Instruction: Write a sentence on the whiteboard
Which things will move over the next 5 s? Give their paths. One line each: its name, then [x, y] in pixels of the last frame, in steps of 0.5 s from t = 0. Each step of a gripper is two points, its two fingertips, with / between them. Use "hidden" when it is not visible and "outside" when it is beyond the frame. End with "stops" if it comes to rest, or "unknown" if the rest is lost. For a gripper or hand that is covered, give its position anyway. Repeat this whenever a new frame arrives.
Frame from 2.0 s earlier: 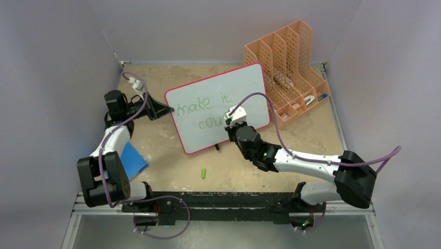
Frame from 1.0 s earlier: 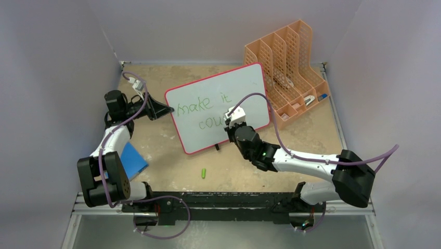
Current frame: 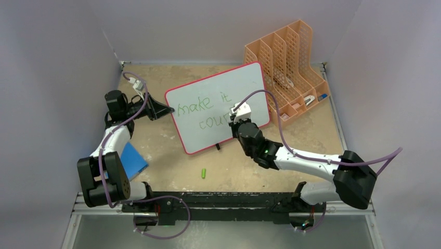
white marker pen: [234, 118] [236, 119] [237, 121] [238, 122] [239, 120] [241, 118] stops
robot's right gripper: [233, 117]/[235, 116] [235, 120]/[236, 120] [236, 122]/[237, 122] [236, 123]/[238, 122] [238, 121]/[239, 120] [239, 116]/[241, 116] [237, 118]/[238, 117] [237, 117]/[239, 116] stops

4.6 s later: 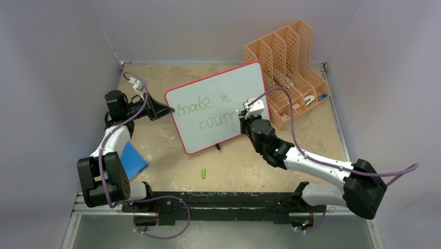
robot's right gripper: [240, 113]/[242, 112] [239, 114]/[240, 113] [238, 114]/[239, 113] [238, 115]/[240, 114] [239, 117]/[240, 116] [239, 119]/[241, 119] [239, 120]/[241, 120] [241, 122]/[243, 121] [244, 121]/[246, 121] [244, 117]/[246, 116] [245, 116]/[247, 115]

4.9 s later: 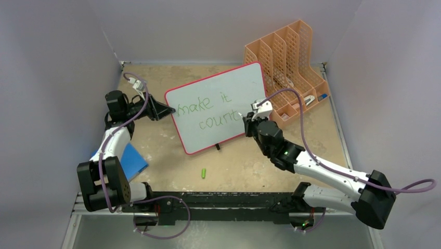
white marker pen: [246, 118] [249, 117] [252, 116] stops
robot's left gripper: [172, 107]/[174, 109] [165, 103]/[174, 107] [152, 105]/[165, 104] [159, 122]/[173, 120] [182, 141]/[196, 139] [194, 154]/[211, 155] [194, 170]/[210, 171] [200, 172]/[205, 172] [200, 173]/[206, 174] [200, 174]/[205, 174] [203, 170]/[205, 171]
robot's right gripper: [245, 116]/[246, 116] [248, 114]/[249, 114] [251, 112]/[253, 112] stops

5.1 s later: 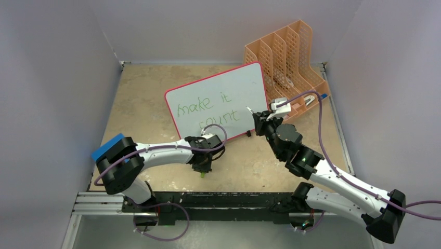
white marker pen: [255, 115] [252, 114] [238, 115] [227, 116] [220, 118] [218, 120] stops
green marker cap: [203, 173] [205, 156] [204, 124] [204, 108] stops
robot's left gripper: [203, 170]/[205, 171] [204, 152]/[206, 152] [201, 116]/[203, 116] [203, 104]/[204, 103] stops
robot's right gripper: [255, 112]/[257, 112] [252, 112]/[254, 111] [239, 115]/[241, 114] [231, 117]/[232, 116] [223, 120]/[225, 119] stops

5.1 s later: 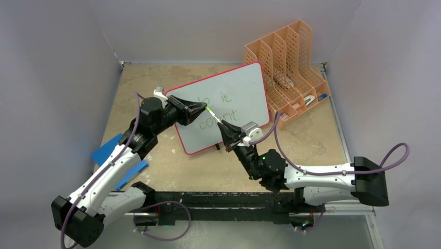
white marker pen: [216, 119] [216, 120] [218, 119] [220, 117] [221, 116] [223, 115] [224, 115] [223, 117] [220, 129] [215, 149] [210, 170]
green marker cap: [207, 108] [209, 109] [211, 108] [212, 106] [214, 104] [216, 104] [217, 105] [215, 106] [216, 119] [219, 139] [222, 160]
robot's left gripper: [205, 106]/[205, 104] [207, 107]/[207, 105] [210, 108]/[210, 106] [219, 114]/[220, 113] [214, 122]/[216, 113] [220, 124]/[223, 116] [223, 119]/[225, 112] [225, 115]/[225, 114] [216, 126]/[217, 126] [212, 150]/[213, 151] [214, 168]/[215, 169]
robot's right gripper: [219, 121]/[221, 120] [217, 121]/[218, 120] [217, 119]/[219, 118] [219, 115]/[221, 115] [221, 116]/[223, 115] [225, 116]/[227, 116] [224, 117]/[226, 117] [224, 118]/[226, 117] [225, 123]/[238, 117] [235, 126]/[249, 122] [249, 124]/[268, 124]

